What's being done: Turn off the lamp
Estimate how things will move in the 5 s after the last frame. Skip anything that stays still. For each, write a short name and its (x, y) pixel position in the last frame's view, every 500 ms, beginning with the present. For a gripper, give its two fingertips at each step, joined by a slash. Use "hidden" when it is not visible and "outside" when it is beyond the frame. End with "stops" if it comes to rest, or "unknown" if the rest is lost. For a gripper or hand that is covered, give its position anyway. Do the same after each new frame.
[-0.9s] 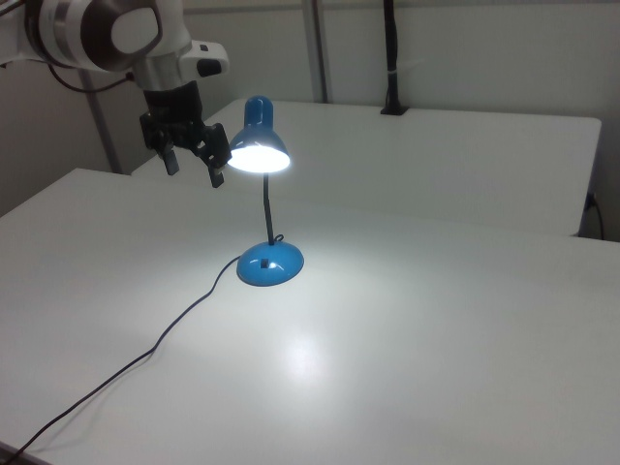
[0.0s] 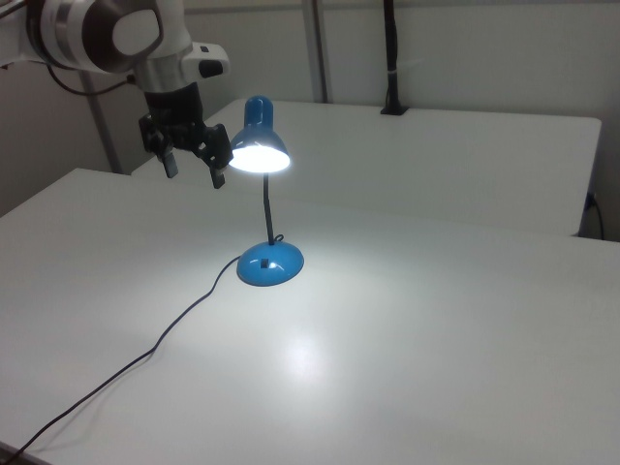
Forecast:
gripper: (220, 186)/(177, 177) (230, 234)/(200, 236) (236, 261)/(236, 261) (253, 267)/(253, 267) (263, 265)/(263, 265) (268, 266)/(267, 266) (268, 268)/(267, 268) (268, 269)/(267, 269) (267, 270)/(267, 270) (249, 282)/(247, 282) (232, 248)/(191, 244)

